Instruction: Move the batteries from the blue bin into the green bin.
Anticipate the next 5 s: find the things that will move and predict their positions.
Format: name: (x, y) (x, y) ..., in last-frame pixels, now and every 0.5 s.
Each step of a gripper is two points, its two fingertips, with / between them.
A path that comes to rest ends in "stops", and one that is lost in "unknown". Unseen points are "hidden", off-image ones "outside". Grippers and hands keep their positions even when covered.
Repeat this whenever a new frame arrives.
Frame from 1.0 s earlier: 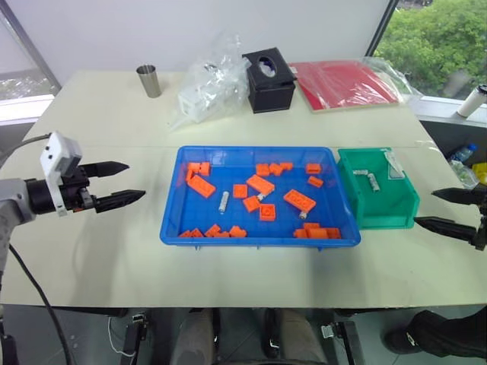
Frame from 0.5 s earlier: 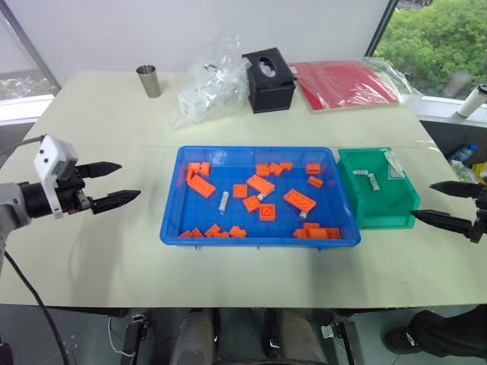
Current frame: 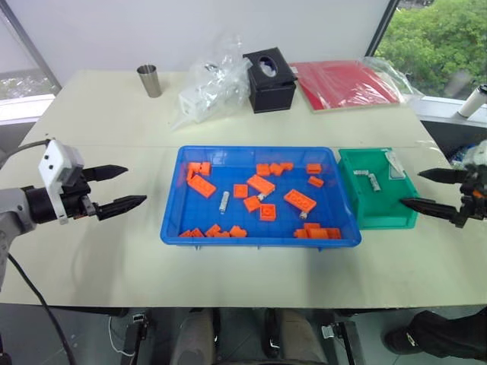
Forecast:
long orange brick: (260, 185) (255, 184) (256, 185) hidden hidden hidden hidden (259, 184) (257, 184) (252, 179) (208, 210)
left gripper: (129, 169)/(148, 197) (157, 181)/(169, 216) (158, 183)/(172, 218) (159, 178)/(174, 213) (163, 175)/(177, 209) (170, 174)/(183, 208) (178, 174)/(191, 208) (186, 174)/(199, 208) (189, 175)/(201, 210) (190, 175)/(202, 210) (200, 174)/(211, 210)
right gripper: (417, 174)/(399, 201) (319, 148)/(306, 182) (222, 170)/(209, 199) (221, 187)/(211, 210) (220, 192)/(213, 212) (234, 182)/(224, 202) (253, 170)/(239, 191) (271, 158)/(253, 179) (262, 170)/(250, 188) (256, 174)/(250, 188) (231, 166)/(221, 184)

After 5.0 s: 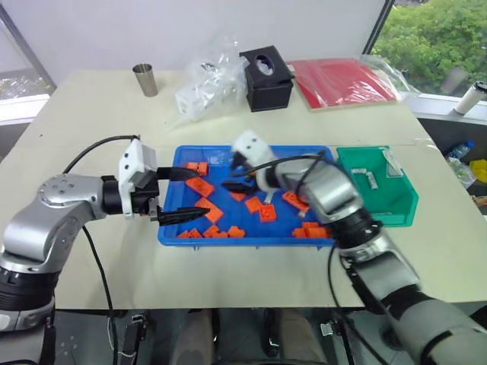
grey battery: (269, 195) (266, 195) (271, 191) (276, 186) hidden hidden hidden hidden hidden hidden hidden
grey battery: (304, 209) (301, 209) (301, 209) (301, 209) (303, 209) (305, 210) (305, 210) (304, 210) (302, 211) (312, 212) (341, 210)
long orange brick: (298, 200) (295, 200) (296, 200) (296, 200) (298, 200) (300, 201) (300, 200) (293, 194) (262, 174) (234, 185) (235, 185)
square orange brick: (267, 213) (264, 213) (264, 220) (263, 227) (265, 229) (267, 229) (267, 229) (267, 229) (267, 228) (271, 229) (272, 229)
left gripper: (200, 174)/(211, 210) (203, 173)/(214, 209) (204, 172)/(214, 209) (205, 172)/(214, 208) (210, 173)/(218, 209) (216, 173)/(223, 208) (215, 173)/(222, 209) (213, 172)/(221, 207) (217, 174)/(224, 210) (223, 176)/(229, 213) (223, 176)/(229, 214)
right gripper: (231, 166)/(221, 184) (273, 169)/(260, 193) (277, 177)/(265, 198) (281, 177)/(270, 196) (311, 165)/(295, 184) (335, 168)/(313, 189) (317, 188)/(295, 206) (299, 188)/(280, 203) (281, 168)/(266, 183) (293, 169)/(276, 189) (313, 149)/(296, 172)

